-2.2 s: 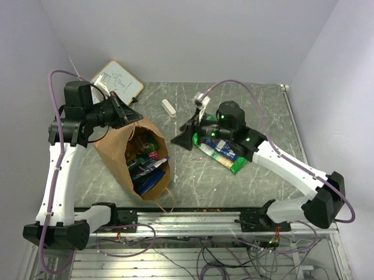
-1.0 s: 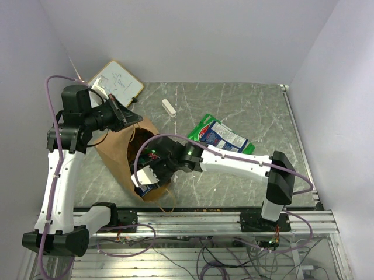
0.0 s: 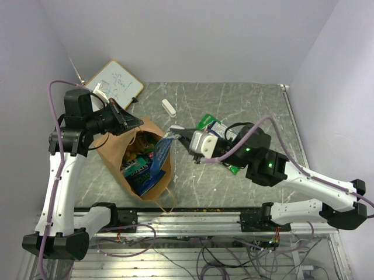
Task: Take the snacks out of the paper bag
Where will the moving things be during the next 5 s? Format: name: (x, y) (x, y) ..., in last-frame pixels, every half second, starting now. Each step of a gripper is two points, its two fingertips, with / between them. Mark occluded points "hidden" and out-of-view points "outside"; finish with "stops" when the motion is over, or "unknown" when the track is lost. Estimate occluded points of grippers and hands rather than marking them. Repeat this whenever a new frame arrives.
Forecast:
blue Kettle chips packet: (161, 154) (195, 125) (216, 118) (217, 131) (214, 125) (218, 129) (224, 138) (224, 143) stops
robot's right gripper: (169, 130)/(169, 129) (203, 99)/(204, 99) (229, 117)/(230, 117) (221, 120)/(222, 121) (214, 112)/(214, 113) (223, 123)/(223, 123) (233, 143)/(234, 144) (233, 148)/(240, 153) (237, 148)/(248, 153) (189, 143)/(198, 134) (155, 189)/(149, 170)

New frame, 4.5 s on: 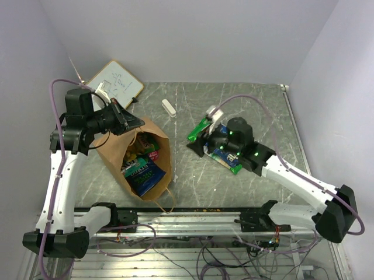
dark blue Burts chips packet: (145, 177) (145, 177) (144, 177) (144, 178) (144, 178) (144, 176) (144, 165) (162, 161) (181, 139) (217, 131) (244, 142)
robot's right gripper: (188, 144)/(197, 134) (155, 189)/(149, 171) (158, 190)/(148, 178) (155, 189)/(147, 179) (148, 181)/(148, 180) (148, 176)/(147, 175) (150, 158)/(150, 157) (169, 150)/(169, 149) (200, 122)/(200, 120) (221, 114)/(222, 114) (250, 129)/(251, 129)

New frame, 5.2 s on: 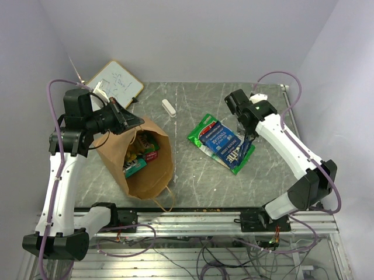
dark blue Burts chips packet: (245, 147) (238, 148) (231, 145) (227, 144) (225, 143) stops
robot's right gripper: (250, 134)/(251, 134) (234, 129)/(234, 130) (219, 127)/(220, 127) (214, 129)/(223, 134) (211, 126)/(228, 127) (196, 128)/(211, 126) (156, 159)/(168, 142) (145, 186)/(141, 164) (139, 172)/(135, 159) (140, 158)/(138, 142) (135, 151)/(134, 140)

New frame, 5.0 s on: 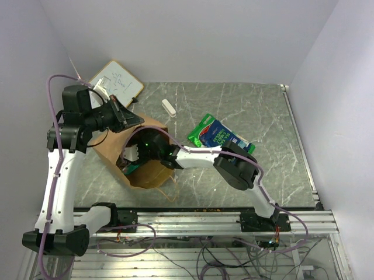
green and yellow Fox's candy packet: hidden hidden hidden (136, 152) (144, 154) (152, 146) hidden hidden hidden hidden hidden
robot's left gripper: (144, 120)/(144, 120) (142, 121)/(142, 121) (139, 120)/(139, 120) (136, 116)/(136, 116) (137, 116)/(137, 116) (138, 118)/(138, 118) (137, 118)/(137, 118) (137, 118)/(137, 118) (136, 120)/(136, 120) (137, 122)/(137, 122) (137, 123)/(137, 123)
robot's right gripper: (135, 151)/(134, 140) (135, 149)/(135, 148) (137, 147)/(138, 146) (144, 151)/(144, 150) (147, 154)/(148, 153) (168, 141)/(169, 140) (225, 112)/(226, 112) (233, 126)/(234, 126) (230, 126)/(230, 126) (230, 132)/(230, 131) (225, 137)/(226, 136)

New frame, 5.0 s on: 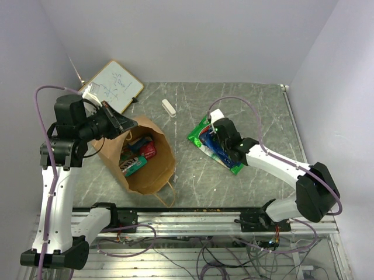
robot's left gripper: (137, 123)/(137, 123) (137, 125)/(137, 125) (139, 123)/(139, 123) (141, 122)/(141, 122) (141, 123)/(141, 123) (141, 126)/(141, 126) (140, 130)/(140, 130) (141, 131)/(141, 131) (142, 133)/(142, 133) (144, 136)/(144, 136) (144, 136)/(144, 136)
robot's right gripper: (224, 137)/(225, 137) (213, 148)/(222, 143) (211, 148)/(225, 140) (219, 156)/(230, 149) (215, 153)/(227, 143) (175, 172)/(177, 153) (157, 181)/(154, 163) (142, 178)/(136, 163) (138, 179)/(132, 164) (128, 175)/(122, 161) (127, 169)/(126, 167)

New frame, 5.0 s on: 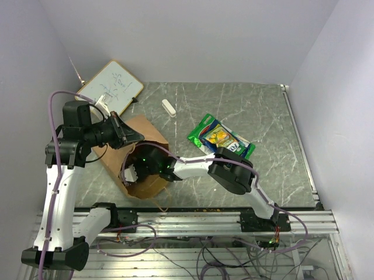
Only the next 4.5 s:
teal and white Fox's mint packet: hidden hidden (129, 167) (131, 165) (138, 165) (147, 160) (176, 142) (216, 130) (236, 142) (234, 146)
robot's left gripper: (144, 137)/(144, 137) (141, 137)/(141, 137) (138, 136)/(138, 136) (136, 136)/(136, 136) (136, 131)/(136, 131) (137, 127)/(137, 127) stops
robot's right gripper: (128, 168)/(127, 167) (131, 165)/(130, 164) (135, 162)/(134, 161) (140, 161)/(140, 160) (145, 161)/(146, 160) (144, 151)/(144, 151) (176, 138)/(177, 137) (216, 114)/(217, 114) (246, 119)/(247, 119) (241, 126)/(242, 126)

